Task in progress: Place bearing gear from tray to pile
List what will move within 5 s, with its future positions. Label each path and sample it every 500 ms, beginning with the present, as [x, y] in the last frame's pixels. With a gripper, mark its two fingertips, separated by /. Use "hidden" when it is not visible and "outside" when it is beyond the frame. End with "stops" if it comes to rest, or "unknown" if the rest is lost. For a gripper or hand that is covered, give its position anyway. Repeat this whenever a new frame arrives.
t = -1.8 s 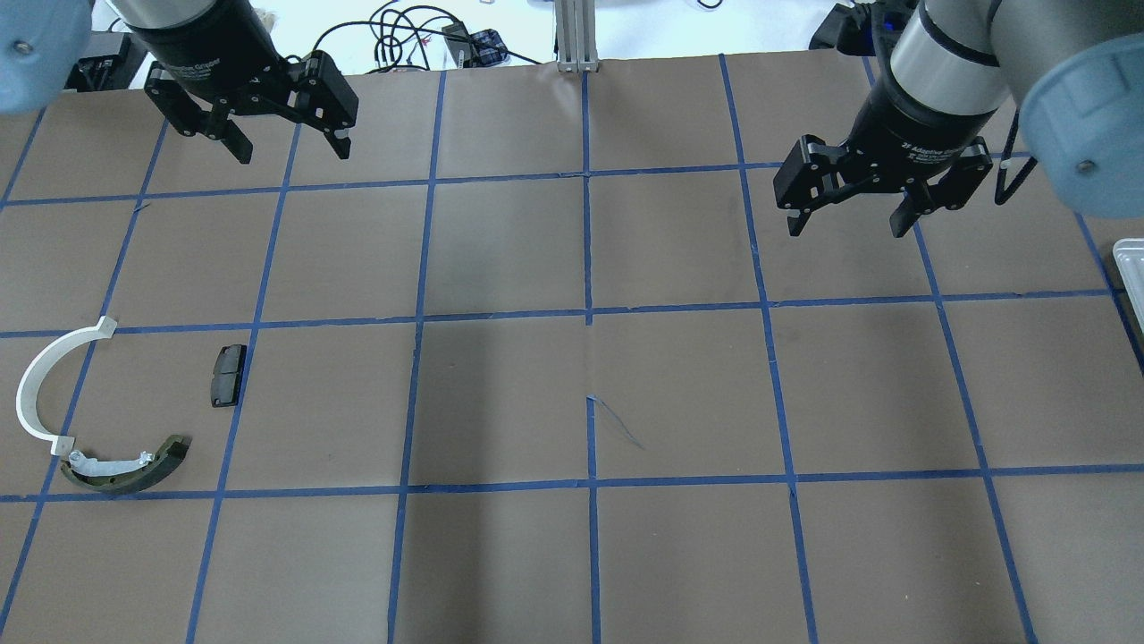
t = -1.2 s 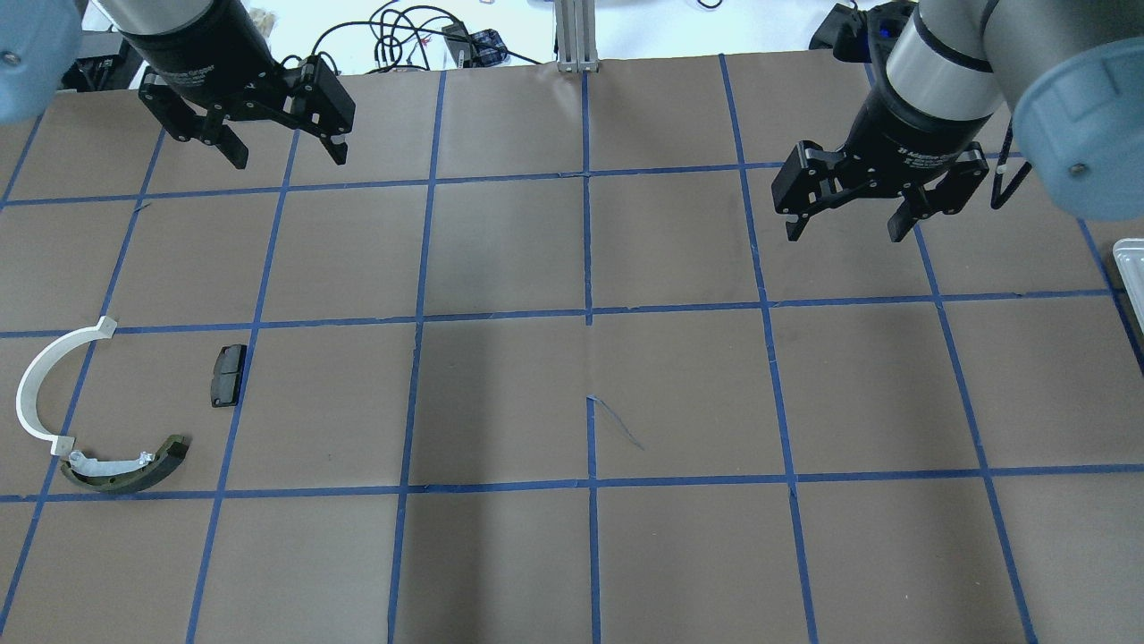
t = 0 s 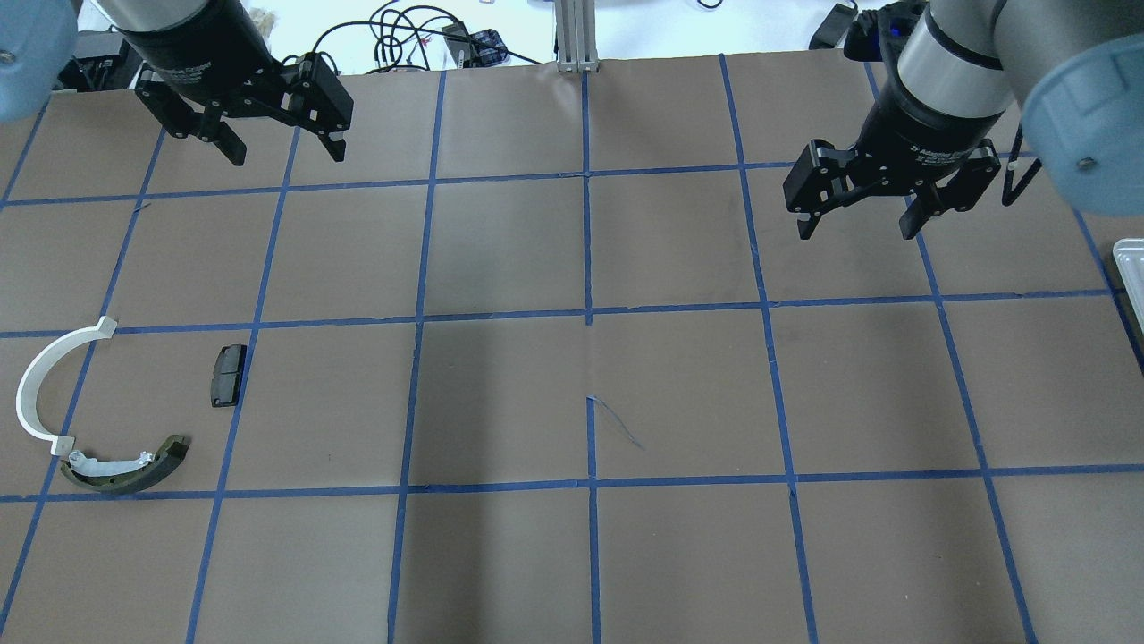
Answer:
robot's right gripper: [806, 232]/[901, 232] [924, 223]/[1009, 216] [1056, 232]/[1121, 207] [1118, 250]/outside outside outside outside outside outside outside outside

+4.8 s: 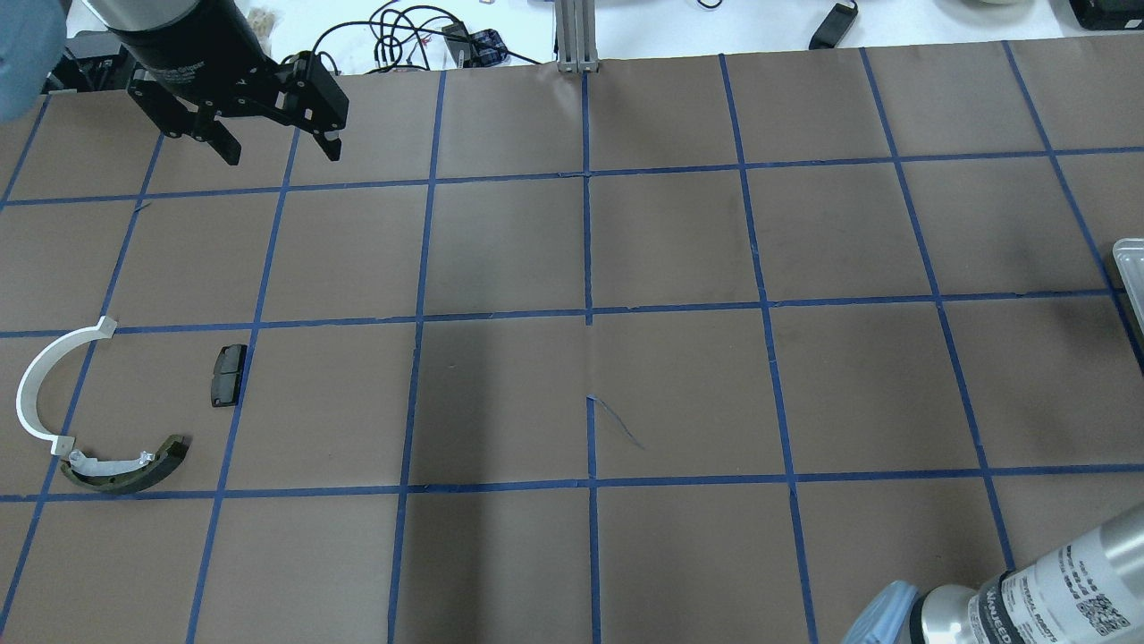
small black bearing gear: hidden hidden hidden [979, 240] [824, 253] [653, 297] [598, 319] [574, 334] [549, 349] stops
robot's left gripper: [242, 158]/[334, 153] [243, 158]/[335, 154] [243, 159]/[335, 154] [243, 159]/[335, 155] [243, 159]/[335, 154] [242, 159]/[334, 155] [242, 159]/[334, 155] [242, 160]/[335, 155] [245, 161]/[337, 156] [328, 195]/[414, 185] [464, 281]/[535, 275]
robot's right gripper: outside outside outside [1034, 252]/[1048, 246] [817, 254]/[833, 252] [632, 298]/[650, 298] [553, 349]/[570, 349] [539, 344]/[569, 345] [601, 268]/[667, 272] [736, 222]/[805, 224] [891, 220]/[960, 219]

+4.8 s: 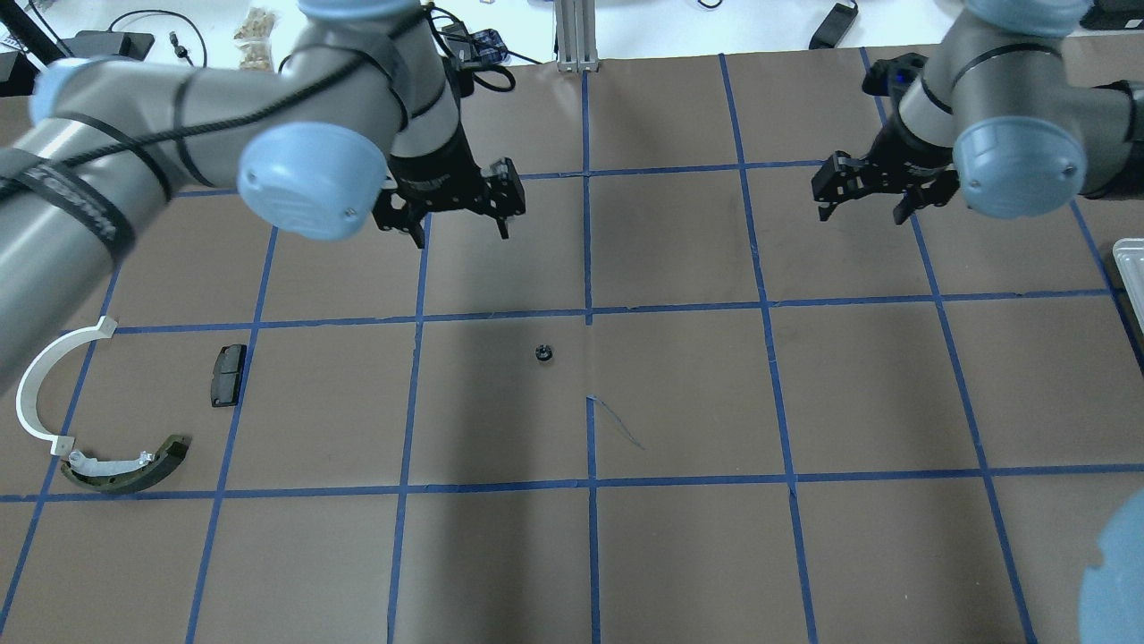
small black bearing gear: [543, 352] [543, 352] [543, 352] [543, 352] [543, 352] [543, 352] [543, 352] [490, 318] [361, 291] [252, 319] [157, 345]
robot's left gripper: [427, 245]/[503, 236] [490, 308]/[556, 304] [498, 331]/[560, 328] [501, 341]/[562, 338] [512, 346]/[574, 342] [524, 350]/[573, 348] [539, 351]/[555, 351] [487, 317]/[503, 316] [359, 292]/[376, 291] [205, 320]/[221, 321] [150, 342]/[167, 344]
robot's right gripper: [831, 215]/[900, 218] [992, 238]/[1060, 228] [1104, 276]/outside outside outside outside outside outside outside [1086, 254]/[1101, 252] [877, 254]/[893, 256]

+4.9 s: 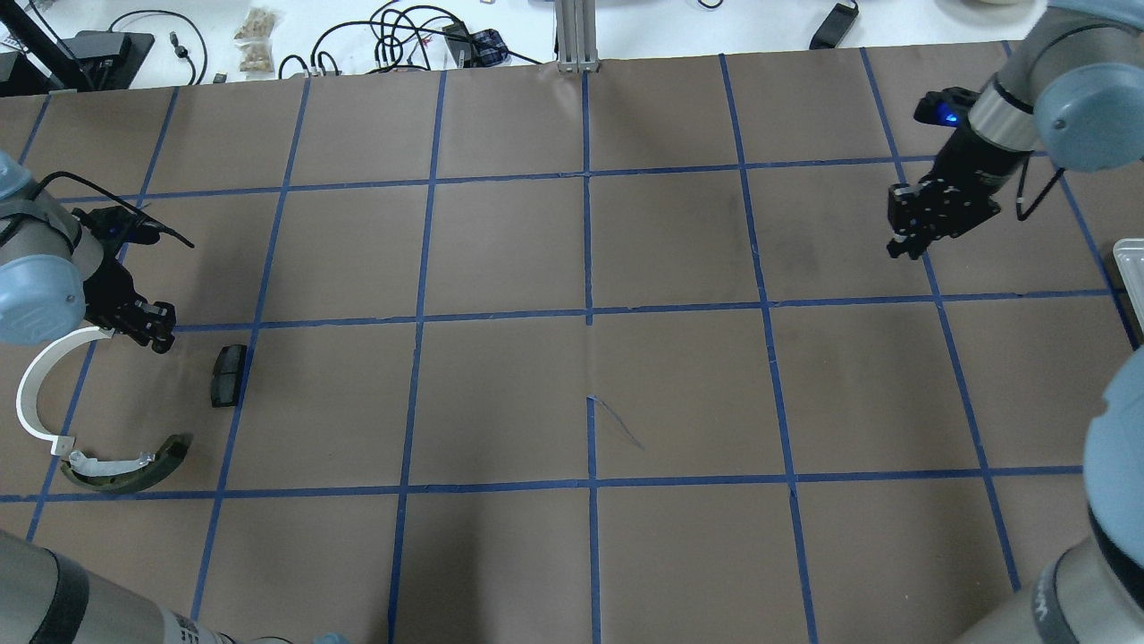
small black bearing gear: [903, 247] [727, 281] [582, 338] [549, 364] [549, 365] [549, 365] [549, 365] [549, 365] [548, 365] [511, 349] [364, 320]
robot's left gripper: [151, 340]/[167, 343] [136, 329]/[193, 338] [195, 301]/[260, 303] [286, 286]/[354, 282] [367, 285]/[435, 282] [487, 322]/[553, 323] [525, 356]/[588, 356] [527, 358]/[589, 358] [534, 367]/[571, 367] [513, 352]/[533, 352] [354, 323]/[376, 324]
robot's right gripper: [898, 253]/[914, 254] [715, 285]/[732, 288] [574, 340]/[590, 345] [542, 356]/[564, 362] [601, 285]/[663, 303] [707, 257]/[774, 272] [768, 226]/[839, 242] [815, 213]/[887, 230] [839, 200]/[916, 215] [851, 202]/[935, 218] [853, 196]/[943, 216]

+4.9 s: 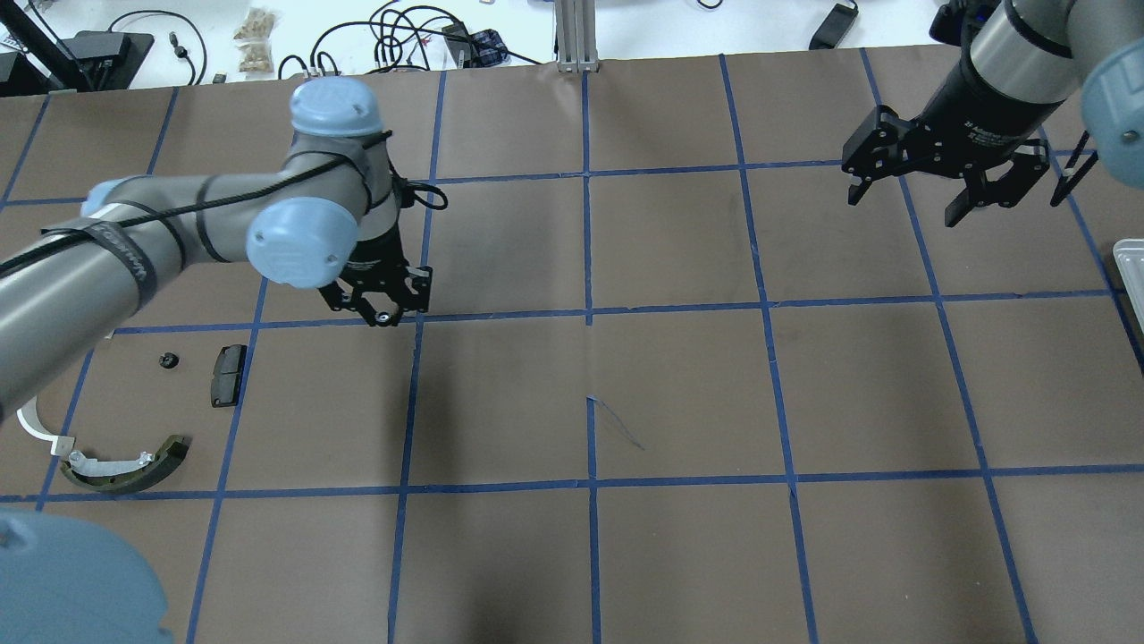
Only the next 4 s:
small black bearing gear: [383, 318] [218, 331] [141, 346] [138, 359] stops
robot's left gripper: [374, 324]/[396, 324] [185, 335]/[206, 337] [130, 349]/[150, 353] [113, 347]/[143, 354] [115, 303]/[180, 315] [217, 221]/[294, 225] [313, 191]/[399, 189] [326, 213]/[415, 212] [305, 201]/[395, 198]
robot's right gripper: [854, 198]/[943, 218] [824, 180]/[917, 198] [794, 177]/[888, 186] [778, 153]/[869, 164] [768, 154]/[857, 166] [771, 199]/[858, 208] [794, 228]/[882, 231] [791, 215]/[877, 218] [794, 197]/[882, 200]

